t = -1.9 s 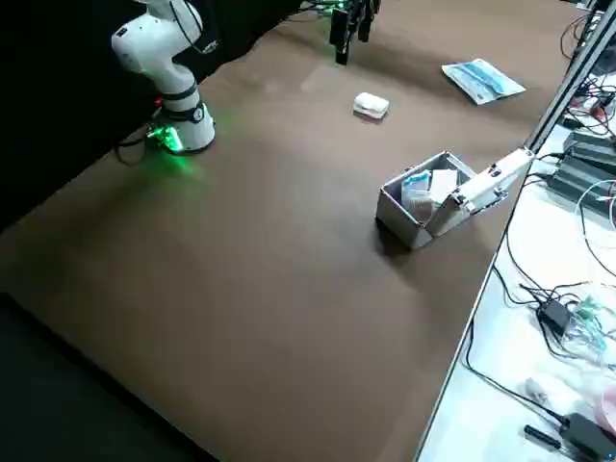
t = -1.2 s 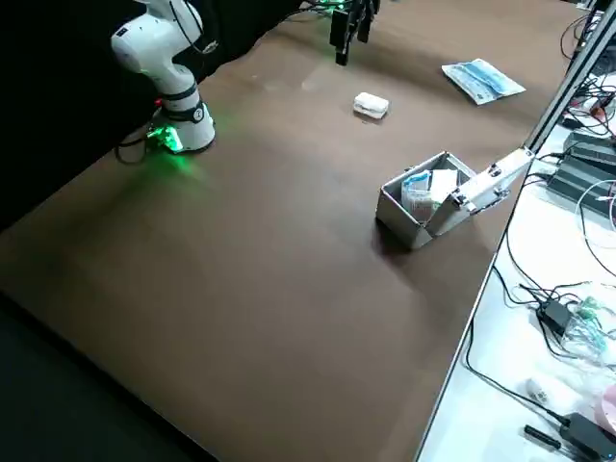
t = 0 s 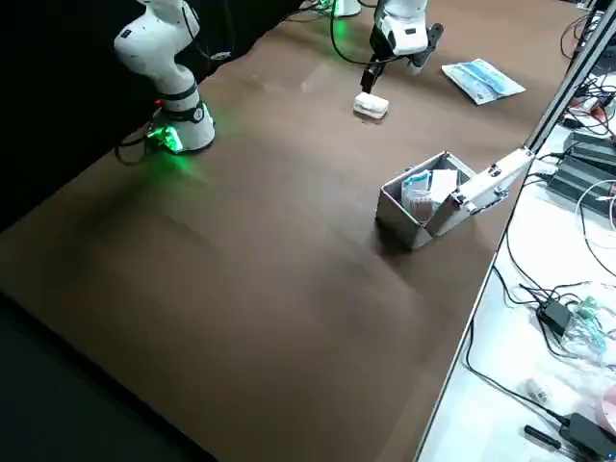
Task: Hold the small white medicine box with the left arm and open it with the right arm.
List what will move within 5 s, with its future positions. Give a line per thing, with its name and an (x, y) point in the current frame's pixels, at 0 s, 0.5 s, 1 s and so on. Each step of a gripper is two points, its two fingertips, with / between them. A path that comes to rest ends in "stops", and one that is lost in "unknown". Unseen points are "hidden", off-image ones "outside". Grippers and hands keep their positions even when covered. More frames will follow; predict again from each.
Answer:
left gripper: (366, 91)/(368, 89) (366, 97)/(368, 94) (366, 103)/(368, 100) (368, 110)/(370, 107) (370, 117)/(372, 114) (370, 122)/(372, 119) (368, 125)/(370, 122) (365, 129)/(367, 126) stops
right gripper: outside outside outside outside outside (440, 24)/(462, 35) (414, 46)/(434, 58) (394, 68)/(412, 80) (381, 90)/(399, 101) (376, 101)/(394, 111) (376, 101)/(393, 111)

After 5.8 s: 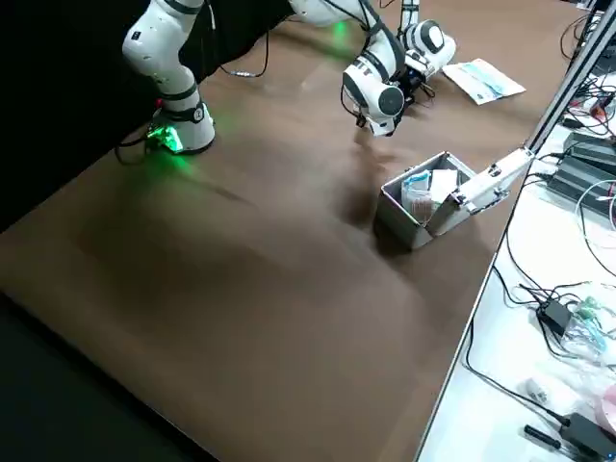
left gripper: (360, 126)/(362, 123) (361, 124)/(363, 121) (361, 121)/(363, 118) (362, 118)/(364, 115) (364, 110)/(366, 107) (365, 107)/(367, 104) (366, 103)/(368, 100) (367, 101)/(369, 98) (367, 100)/(369, 97) (369, 98)/(371, 95) (371, 96)/(373, 93)
right gripper: (375, 102)/(392, 112) (375, 102)/(392, 112) (375, 102)/(392, 112) (375, 102)/(392, 112) (375, 102)/(392, 112) (375, 102)/(392, 112) (375, 102)/(392, 112) (374, 101)/(393, 113) (378, 94)/(400, 109) (403, 73)/(422, 88) (426, 54)/(444, 69)

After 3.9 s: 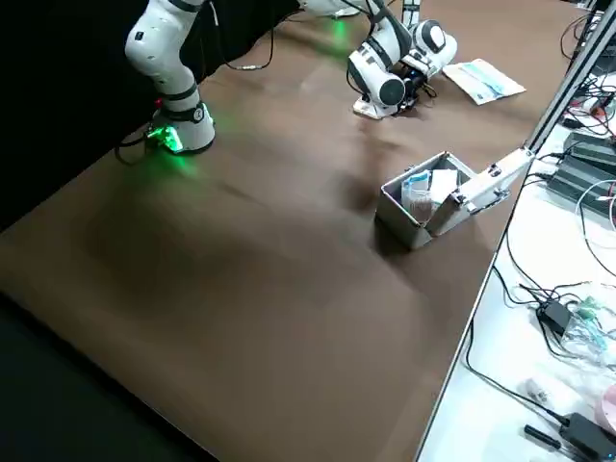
left gripper: (367, 101)/(369, 98) (369, 98)/(371, 96) (371, 96)/(373, 93) (372, 94)/(374, 92) (373, 93)/(375, 90) (374, 92)/(376, 90) (379, 98)/(381, 95) (383, 103)/(385, 100) (391, 99)/(393, 96) (393, 91)/(395, 88) (389, 82)/(391, 79)
right gripper: (372, 100)/(395, 115) (396, 78)/(416, 93) (420, 58)/(438, 73) (441, 43)/(459, 58) (461, 29)/(481, 42) (477, 17)/(498, 30) outside outside outside outside outside

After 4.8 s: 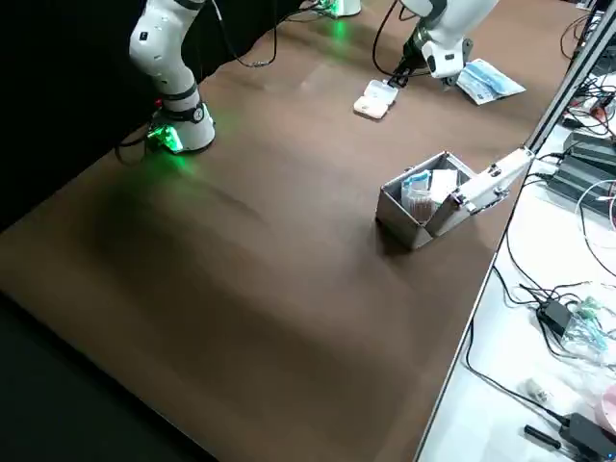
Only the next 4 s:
left gripper: (392, 86)/(394, 83) (385, 77)/(387, 74) (377, 68)/(380, 65) (370, 60)/(374, 55) (361, 55)/(372, 42) (352, 49)/(369, 29) stops

